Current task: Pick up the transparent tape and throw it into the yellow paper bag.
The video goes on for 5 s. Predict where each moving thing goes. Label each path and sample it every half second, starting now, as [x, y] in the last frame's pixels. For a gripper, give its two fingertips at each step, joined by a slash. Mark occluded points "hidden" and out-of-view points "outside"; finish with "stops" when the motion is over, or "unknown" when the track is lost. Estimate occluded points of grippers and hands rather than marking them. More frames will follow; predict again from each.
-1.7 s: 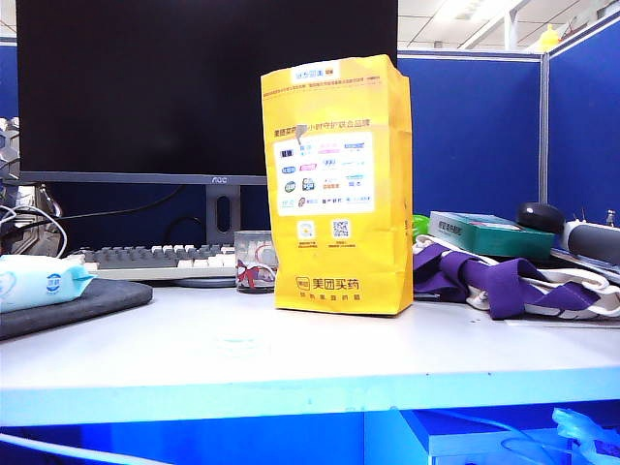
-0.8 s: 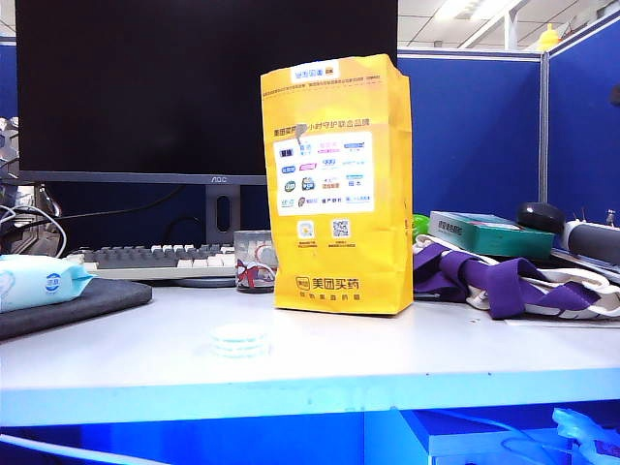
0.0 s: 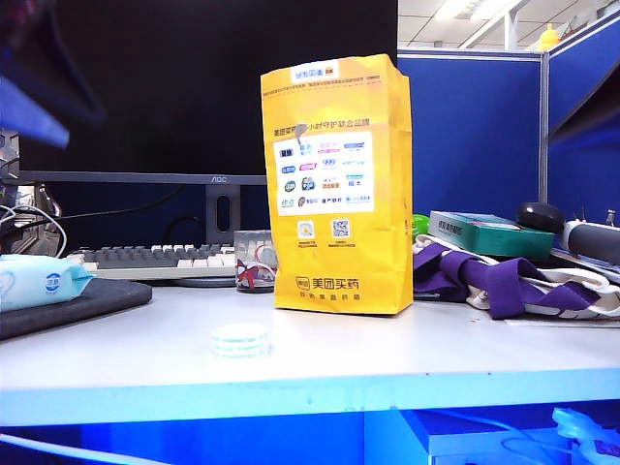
transparent tape roll: [240, 342] [240, 342] [240, 342] [240, 342] [240, 342] [240, 342] [243, 340] [248, 318] [248, 198] [261, 24] [306, 13]
robot's left gripper: [64, 138]/[98, 120] [140, 212]/[174, 192] [198, 271]/[253, 278] [208, 279]/[261, 284] [216, 322]/[268, 339] [220, 344]/[269, 366] [223, 344]/[270, 364] [249, 333]/[274, 343] [247, 217]/[272, 222] outside [297, 14]/[323, 16]
robot's right gripper: [556, 138]/[556, 138] [469, 144]/[469, 144] [466, 157]/[466, 157] [465, 160]/[465, 160] [460, 153]/[460, 153] [459, 152]/[459, 152] [459, 151]/[459, 151] [459, 151]/[459, 151] [455, 138]/[455, 138] outside outside

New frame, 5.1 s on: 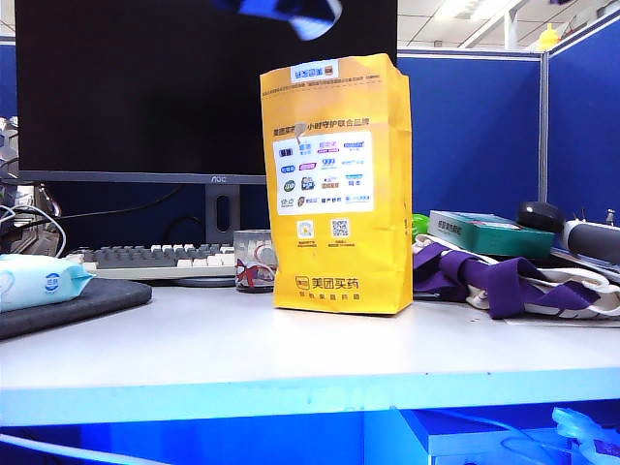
transparent tape roll: [316, 16] [328, 22] [335, 26] hidden hidden hidden hidden hidden hidden hidden hidden
robot's left gripper: [309, 10]/[335, 13] [331, 24]/[355, 26] [330, 28]/[353, 30] [329, 35]/[357, 38] outside outside outside outside/[30, 89] outside/[25, 94] outside outside
robot's right gripper: outside outside outside outside outside outside outside [618, 38]/outside [618, 46]/outside [608, 91]/[610, 93] [608, 116]/[609, 118]

